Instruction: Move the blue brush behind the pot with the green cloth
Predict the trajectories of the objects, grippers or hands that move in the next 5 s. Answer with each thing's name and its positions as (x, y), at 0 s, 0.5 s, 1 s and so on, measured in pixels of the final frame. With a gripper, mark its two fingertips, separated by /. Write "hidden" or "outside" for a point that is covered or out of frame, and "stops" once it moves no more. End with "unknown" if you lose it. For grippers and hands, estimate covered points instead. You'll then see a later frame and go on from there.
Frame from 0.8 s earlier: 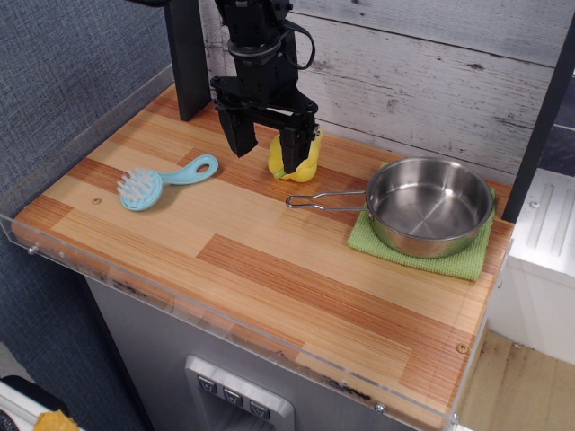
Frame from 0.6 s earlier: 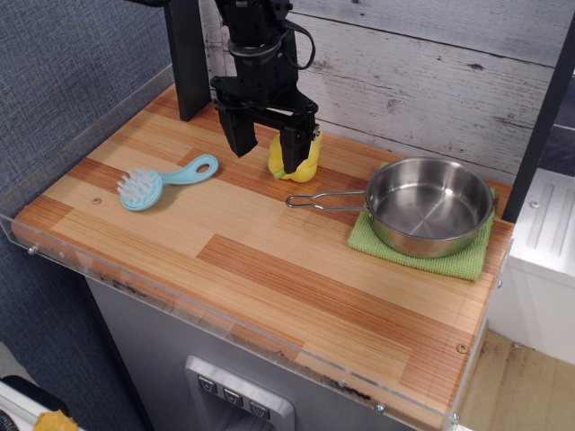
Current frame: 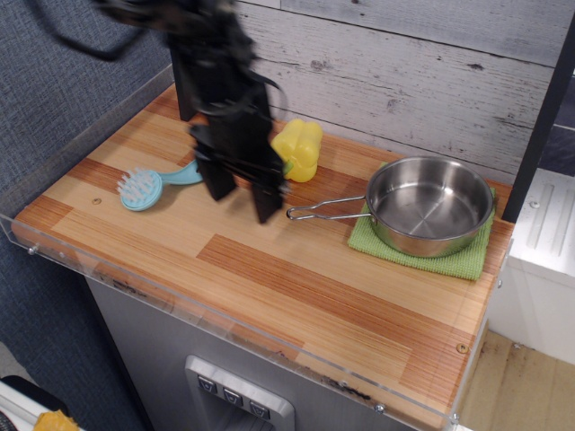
light blue brush: (164, 183) (164, 183) (164, 183) (164, 183) (163, 182) (158, 193) (152, 185) (224, 187) (351, 241) (404, 297) (391, 296)
steel pot with wire handle: (420, 207) (420, 207) (420, 207) (420, 207) (420, 207) (420, 207) (420, 207) (420, 207) (420, 207) (417, 196) (402, 185)
black robot gripper: (221, 198)/(265, 221) (136, 148)/(179, 174) (125, 148)/(162, 172) (141, 158)/(174, 181) (157, 166)/(188, 189) (160, 180)/(183, 198) (157, 172)/(179, 186) (224, 168)/(256, 183) (346, 215)/(384, 238) (398, 268)/(434, 294) (381, 276)/(414, 298)

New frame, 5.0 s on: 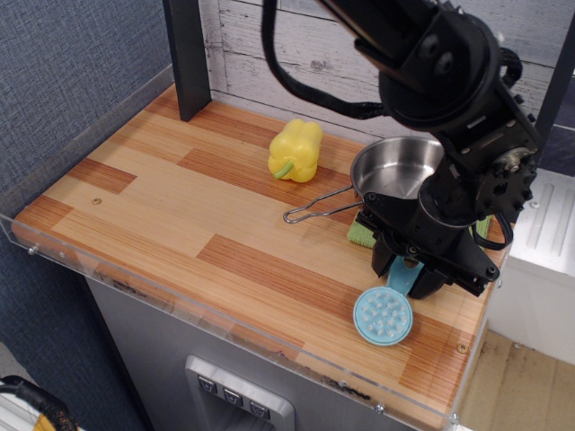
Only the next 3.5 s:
light blue brush: (391, 296) (372, 304) (359, 310) (354, 312) (349, 314) stops
black robot gripper: (381, 276)/(414, 298) (362, 282)/(396, 305) (340, 268)/(378, 292) (313, 223)/(363, 251) (285, 178)/(348, 209) (244, 149)/(306, 174) (194, 132)/(246, 145) (202, 134)/(255, 152)

